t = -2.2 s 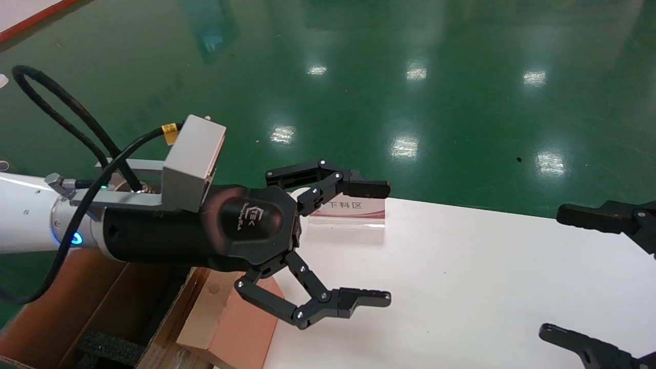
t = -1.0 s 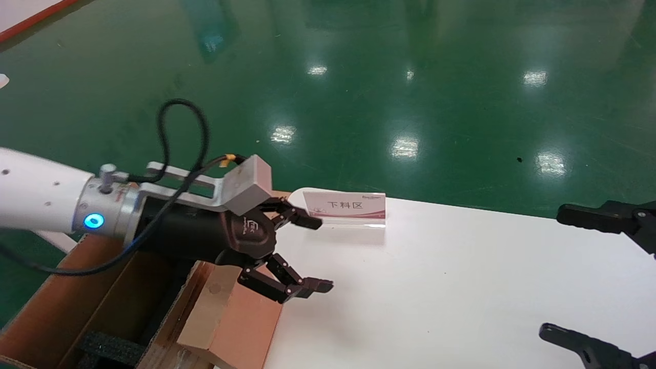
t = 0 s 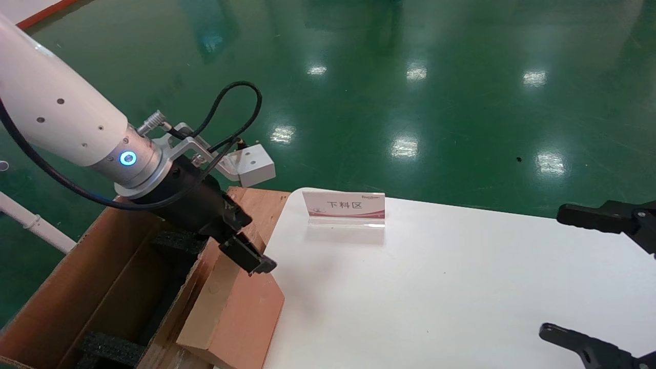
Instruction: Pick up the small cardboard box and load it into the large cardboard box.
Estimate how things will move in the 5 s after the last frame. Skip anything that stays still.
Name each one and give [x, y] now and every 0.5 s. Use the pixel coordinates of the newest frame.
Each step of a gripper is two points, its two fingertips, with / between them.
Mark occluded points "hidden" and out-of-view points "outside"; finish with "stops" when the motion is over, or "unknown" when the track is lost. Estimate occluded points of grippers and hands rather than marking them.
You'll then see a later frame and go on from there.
robot's left gripper: [281, 262]/[266, 221] [250, 285]/[231, 246] [238, 308]/[217, 268] [241, 320]/[220, 279] [239, 320]/[218, 278] [238, 318]/[216, 278] [241, 318]/[220, 279] [240, 321]/[219, 281] [241, 324]/[220, 286] [244, 327]/[224, 290] [246, 327]/[225, 291]

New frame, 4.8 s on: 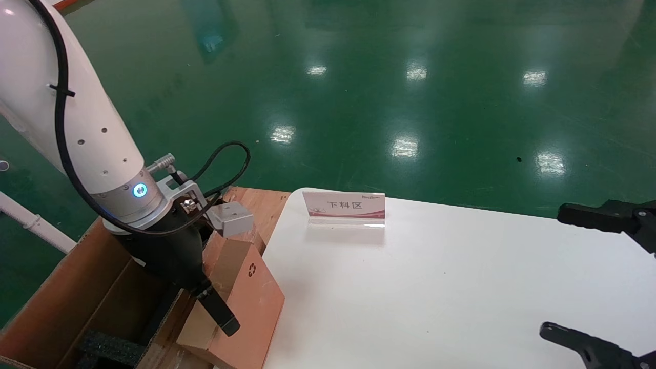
small cardboard box: [233, 310] [233, 310] [238, 308] [239, 267] [146, 145] [74, 220] [76, 242] [77, 264] [81, 275] [87, 268] [86, 268]
robot's left gripper: [246, 328]/[225, 291] [245, 326]/[226, 293] [244, 321]/[232, 300] [246, 236]/[239, 226] [132, 147]/[126, 138] [69, 205]/[63, 198] [86, 238]/[79, 233] [89, 257]/[81, 253] [91, 261]/[84, 257] [95, 253]/[88, 249] [94, 258]/[86, 254]
robot's right gripper: outside outside outside/[653, 297] [637, 343]/[640, 318] [637, 333]/[638, 326] [637, 333]/[638, 326] [637, 335]/[638, 325] [639, 353]/[644, 310] outside outside outside

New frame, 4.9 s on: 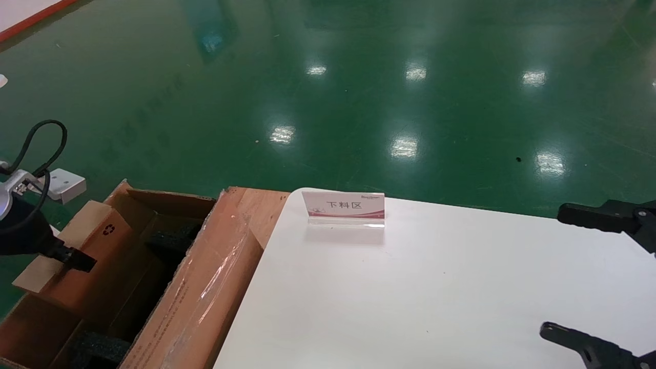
small cardboard box: [86, 266] [85, 276] [85, 281] [122, 294] [144, 307] [151, 313] stops
robot's left gripper: [94, 256]/[87, 253] [91, 265]/[83, 262] [90, 270]/[82, 267] [92, 271]/[77, 265] [139, 244]/[115, 228] [221, 179]/[193, 152] [288, 198]/[267, 163] [355, 248]/[342, 200] [401, 289]/[395, 220] [397, 301]/[398, 209] [380, 298]/[381, 198]

